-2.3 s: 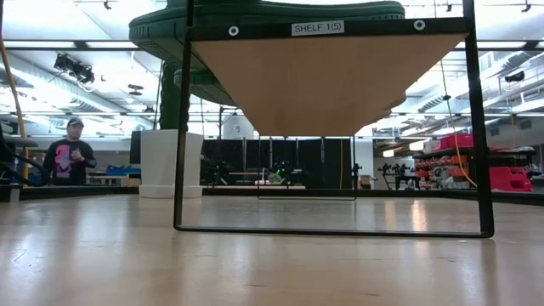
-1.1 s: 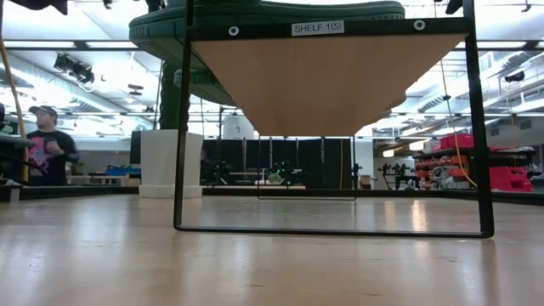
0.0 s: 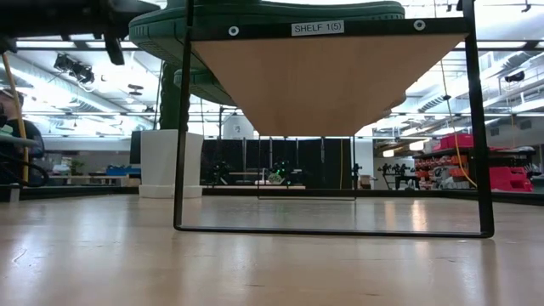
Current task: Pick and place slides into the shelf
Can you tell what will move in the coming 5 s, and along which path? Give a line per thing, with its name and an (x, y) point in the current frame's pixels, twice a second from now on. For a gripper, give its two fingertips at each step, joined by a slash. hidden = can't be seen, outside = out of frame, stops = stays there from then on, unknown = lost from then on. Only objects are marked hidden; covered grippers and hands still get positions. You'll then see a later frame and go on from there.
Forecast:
robot's left gripper: (161, 10)/(161, 10) (152, 24)/(152, 24) (147, 32)/(147, 32) (150, 52)/(150, 52) (149, 60)/(149, 60) (151, 69)/(150, 67) stops
robot's right gripper: outside/(459, 5) outside/(463, 3) outside/(467, 2) outside/(467, 2) (471, 6)/(479, 18) (474, 58)/(474, 60) (480, 99)/(480, 99) (458, 110)/(458, 110) (453, 136)/(453, 136) (450, 131)/(450, 131) (429, 128)/(429, 128)

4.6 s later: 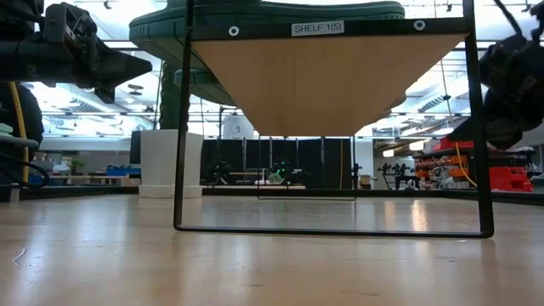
robot's right gripper: (446, 132)/(446, 132) (421, 119)/(421, 119) (413, 94)/(413, 94) (412, 58)/(412, 58) (415, 42)/(415, 42) (421, 62)/(421, 62) (424, 84)/(424, 84) stops

